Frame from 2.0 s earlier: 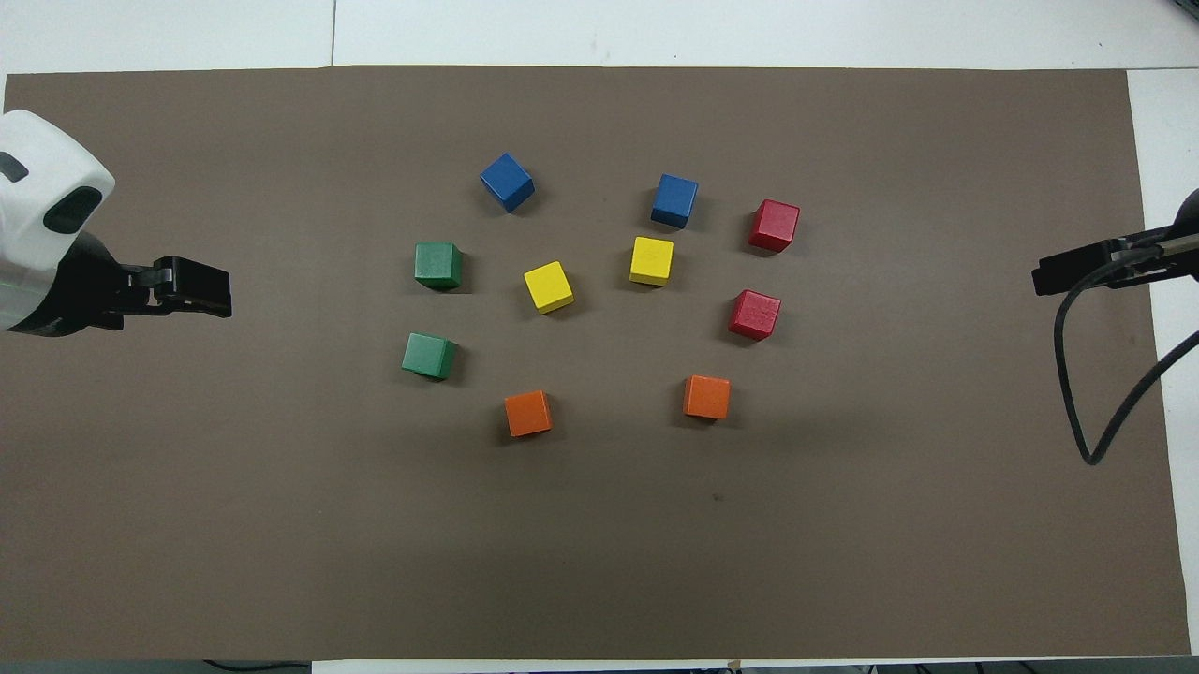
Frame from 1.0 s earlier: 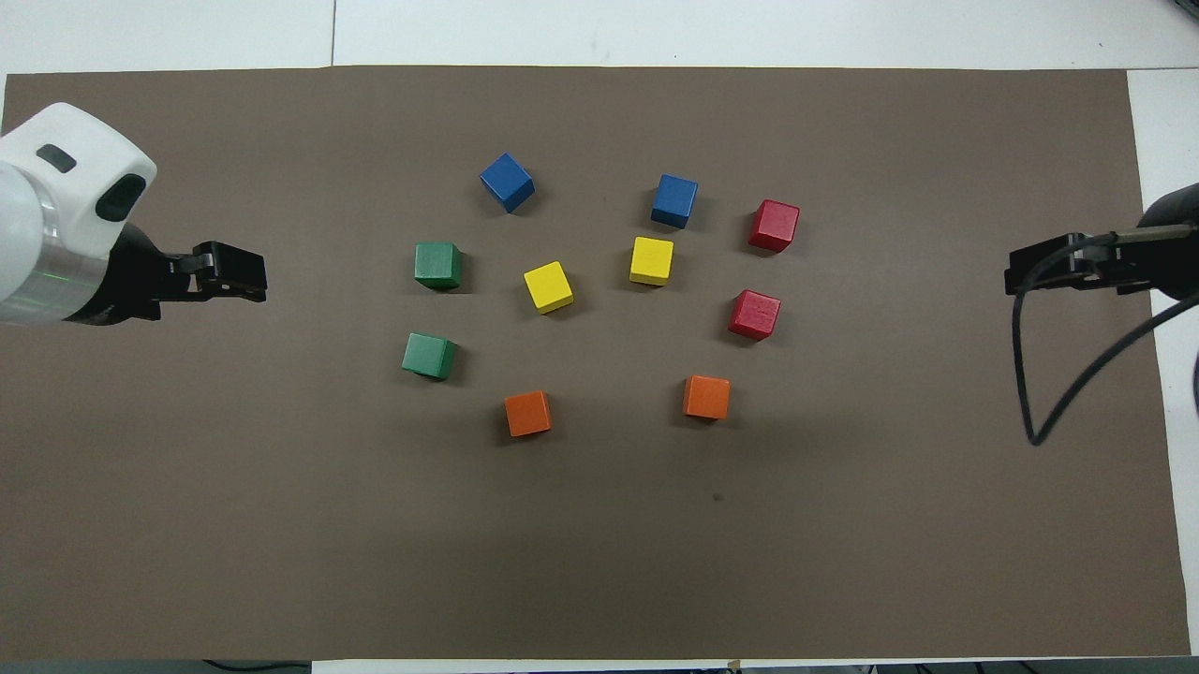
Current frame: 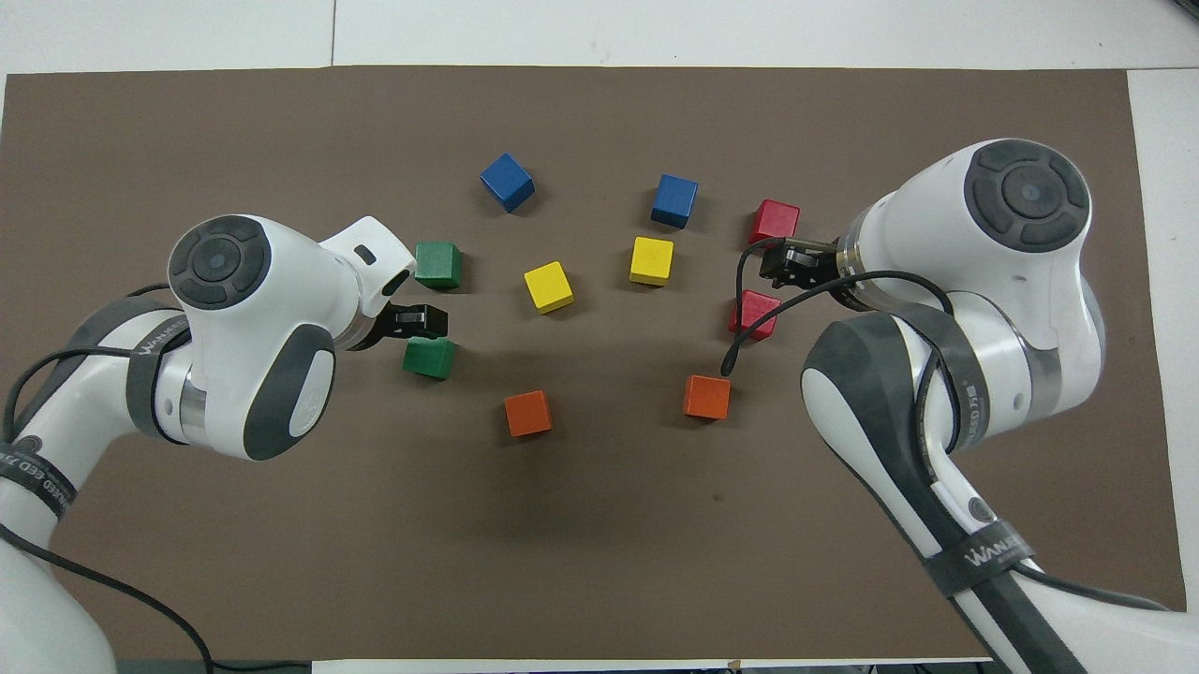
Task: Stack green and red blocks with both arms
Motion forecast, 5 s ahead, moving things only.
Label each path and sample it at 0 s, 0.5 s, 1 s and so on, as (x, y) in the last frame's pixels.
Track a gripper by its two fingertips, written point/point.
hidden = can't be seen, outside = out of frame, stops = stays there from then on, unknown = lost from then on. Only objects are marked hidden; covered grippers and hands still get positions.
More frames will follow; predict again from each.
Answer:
green block: (429, 356) (429, 356) (434, 356) (302, 315) (238, 305) (245, 313) (249, 313) (249, 313) hidden hidden hidden
green block: (437, 266) (437, 266) (437, 266) (437, 266) (437, 266) (437, 266) (437, 266) (437, 266) (437, 266) (437, 267) (385, 268)
red block: (753, 315) (753, 315) (753, 315) (753, 315) (753, 315) (753, 315) (788, 313) (908, 308) (969, 309) stops
robot's left gripper: (425, 325)/(355, 326) (446, 346)/(379, 345) (460, 356)/(403, 356) (347, 317)/(306, 322) (254, 296)/(214, 304) (264, 312)/(226, 317) (270, 313)/(226, 317) (312, 236)/(242, 257) (434, 233)/(371, 259) (467, 257)/(406, 274) (427, 247)/(390, 259)
robot's right gripper: (857, 300)/(780, 280) (827, 301)/(757, 280) (815, 307)/(749, 286) (794, 315)/(730, 295) (785, 320)/(723, 302) (770, 320)/(735, 309) (779, 317)/(742, 308) (946, 307)/(904, 304) (986, 310)/(947, 311) (989, 311)/(952, 313) (1008, 305)/(943, 309)

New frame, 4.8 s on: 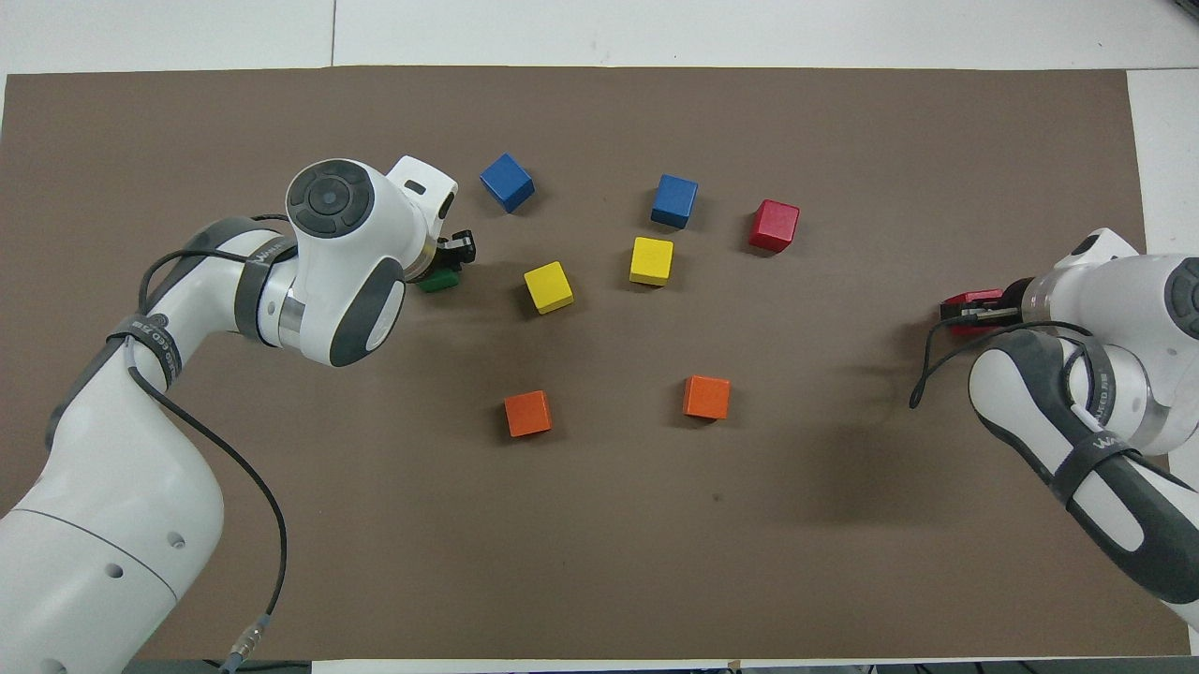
green block: (437, 268) (286, 268) (219, 289) (217, 300) (224, 306) stops
red block: (774, 225) (774, 225) (774, 225) (774, 225) (774, 225) (774, 225) (774, 225) (818, 241) (924, 280) (980, 305) (991, 302)
robot's left gripper: (448, 258)/(412, 269) (317, 254)/(274, 261) (236, 288)/(194, 292) (238, 298)/(198, 302) (247, 303)/(207, 307) (251, 305)/(193, 307) (188, 295)/(104, 299) (150, 312)/(48, 311) (174, 315)/(75, 312) stops
robot's right gripper: (998, 310)/(945, 313) (1014, 287)/(946, 293) (896, 258)/(823, 246) (829, 229)/(761, 213) (815, 227)/(752, 212) (807, 228)/(749, 212) (792, 225)/(757, 215) (866, 225)/(827, 220) (1003, 274)/(963, 275) (997, 290)/(957, 291) (1012, 293)/(973, 294)

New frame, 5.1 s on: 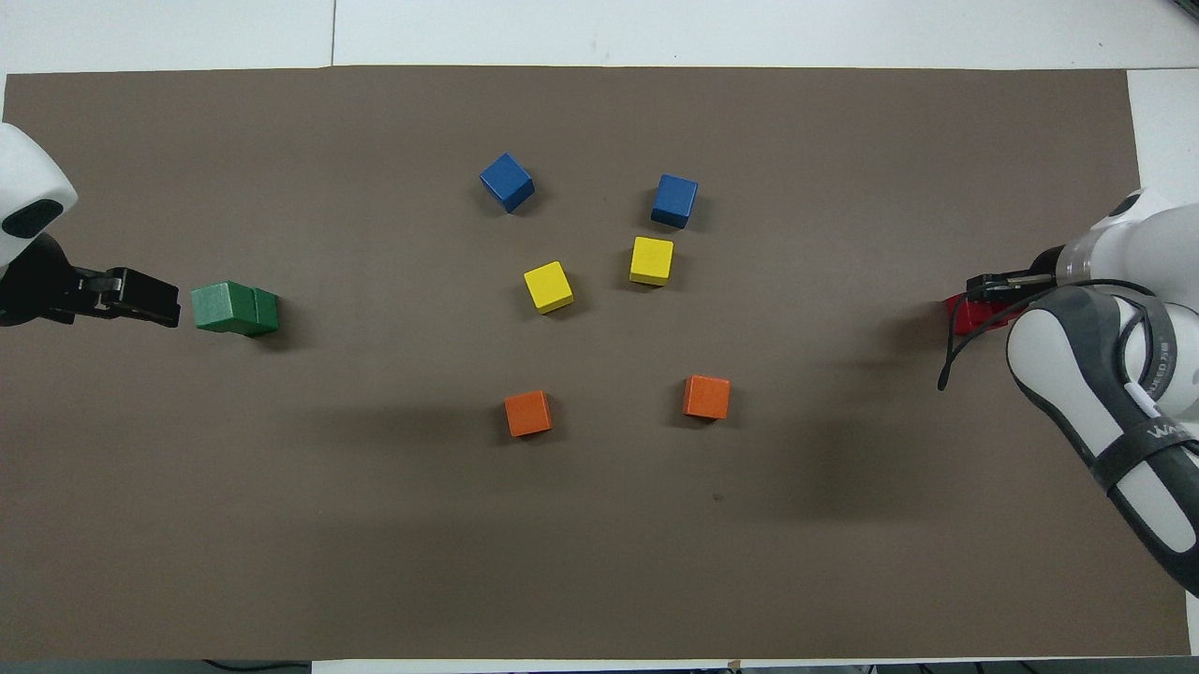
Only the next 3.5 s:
robot's left gripper: (166, 314)/(67, 312) (166, 313)/(67, 312) (164, 309)/(65, 307) (156, 299)/(53, 297) stops
robot's right gripper: (1012, 292)/(973, 293) (1029, 292)/(964, 294) (1074, 278)/(995, 284) (1162, 291)/(1059, 308) (1157, 314)/(1057, 329) (1142, 312)/(1044, 324) (1148, 308)/(1049, 320) (1155, 303)/(1054, 315)

